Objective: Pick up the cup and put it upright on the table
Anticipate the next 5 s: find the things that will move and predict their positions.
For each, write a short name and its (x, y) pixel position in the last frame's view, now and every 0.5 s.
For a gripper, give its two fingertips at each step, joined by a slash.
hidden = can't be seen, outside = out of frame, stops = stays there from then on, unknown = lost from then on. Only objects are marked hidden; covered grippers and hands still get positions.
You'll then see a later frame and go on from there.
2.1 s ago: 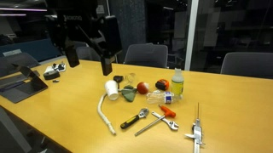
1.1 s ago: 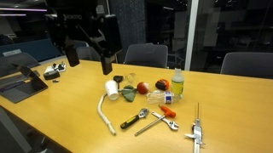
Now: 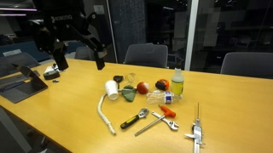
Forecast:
gripper: (101, 68)/(66, 69) (91, 56)/(59, 64) (92, 53)/(68, 60) (103, 63)/(82, 69) (110, 73)/(92, 77) (113, 79)/(97, 82) (117, 85)/(102, 87) (120, 87)/(106, 89) (121, 90)/(107, 91) (119, 90)/(111, 91) (118, 89)/(111, 89)

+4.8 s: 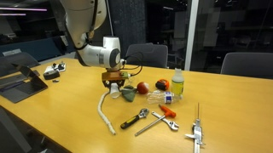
white paper cup: (115, 90) (114, 85) (113, 80) hidden (139, 79) (148, 86) (152, 94) (153, 100) (152, 97) (151, 94) (150, 92)
gripper: (119, 90)/(111, 91) (118, 86)/(112, 85) (119, 80)/(112, 78) (125, 79)/(119, 75) (142, 86)/(136, 82) (152, 93)/(146, 88) (154, 101)/(150, 96) (155, 106)/(151, 101) (154, 103)/(150, 98) (154, 99)/(150, 95) (154, 97)/(150, 93)

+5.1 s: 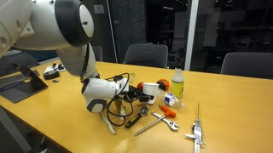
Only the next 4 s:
gripper: (153, 98)/(149, 94) (153, 97)/(149, 94) (152, 101)/(145, 95) (151, 102)/(144, 95) (146, 98)/(138, 92) (137, 97)/(130, 92) (110, 97)/(102, 92) (83, 97)/(70, 93) (81, 78)/(65, 74)

